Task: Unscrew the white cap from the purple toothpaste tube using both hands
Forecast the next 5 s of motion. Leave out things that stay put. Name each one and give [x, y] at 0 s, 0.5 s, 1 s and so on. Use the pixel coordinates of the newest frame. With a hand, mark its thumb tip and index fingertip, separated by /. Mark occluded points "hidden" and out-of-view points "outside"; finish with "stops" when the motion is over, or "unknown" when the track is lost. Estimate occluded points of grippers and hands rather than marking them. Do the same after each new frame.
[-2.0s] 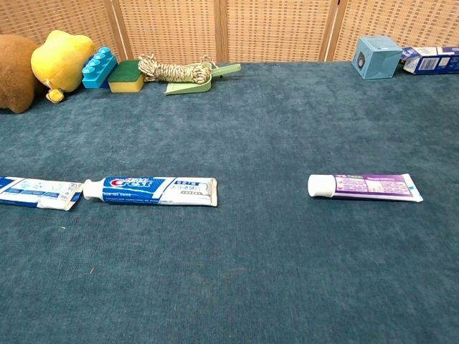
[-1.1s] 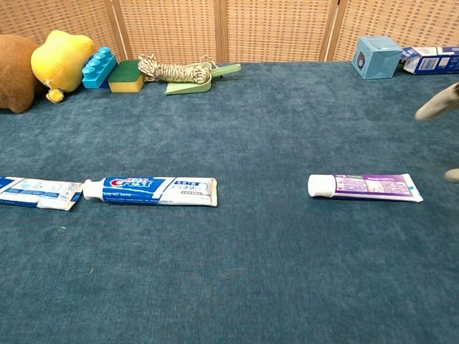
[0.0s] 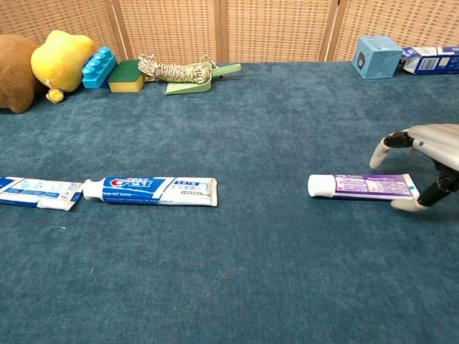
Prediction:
purple toothpaste tube with white cap: [364, 187] [363, 191] [354, 188] [358, 175] [369, 155] [380, 141] [364, 144] [323, 150] [285, 156] [256, 156] [245, 156]
left robot hand: outside outside outside outside outside outside [67, 120]/[111, 79] [109, 131]/[153, 86] [146, 145]/[192, 97] [164, 153]/[210, 105] [175, 153]/[212, 118]
right robot hand: [392, 204]/[374, 166] [379, 204]/[368, 177] [367, 197]/[360, 176] [369, 182]/[366, 162] [382, 161]/[380, 142] [399, 148]/[393, 129] [383, 149]/[374, 131] [344, 154]/[335, 135] [306, 161]/[300, 141] [277, 161]/[273, 143] [266, 161]/[263, 145]

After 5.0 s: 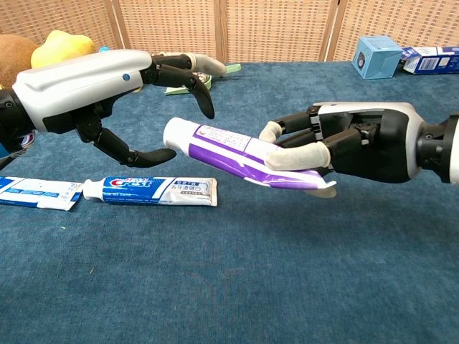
purple toothpaste tube with white cap: [245, 156] [246, 156] [250, 162] [250, 168] [260, 183] [258, 166] [246, 162] [242, 162] [243, 169] [249, 186] [251, 197]
left robot hand: [175, 153]/[212, 118] [178, 146]/[204, 125] [177, 141]/[203, 123] [178, 142]/[203, 125] [174, 138]/[196, 136] [163, 142]/[210, 99] [173, 149]/[214, 113] [178, 141]/[198, 122] [176, 140]/[193, 125] [173, 139]/[189, 128] [177, 141]/[196, 132]
right robot hand: [266, 161]/[263, 145] [266, 163]/[265, 146] [269, 172]/[269, 153] [268, 180]/[270, 160] [273, 188]/[274, 168] [272, 171]/[275, 154] [261, 168]/[264, 151] [259, 172]/[261, 154] [262, 180]/[264, 161] [266, 200]/[268, 177] [265, 215]/[269, 188]

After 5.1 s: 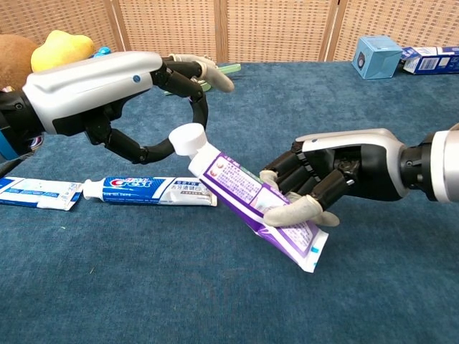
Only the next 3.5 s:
purple toothpaste tube with white cap: [252, 199] [257, 206] [252, 211] [292, 156] [318, 137] [326, 143] [324, 163] [324, 163]
left robot hand: [178, 141]/[198, 133] [184, 140]/[194, 140] [191, 144]/[227, 119] [101, 76]/[140, 27] outside outside outside outside
right robot hand: [265, 218]/[269, 191] [265, 220]/[270, 195] [257, 223]/[263, 197] [298, 169]/[304, 149] [328, 145]/[329, 129] [345, 142]/[337, 129] [369, 101]/[354, 91] outside

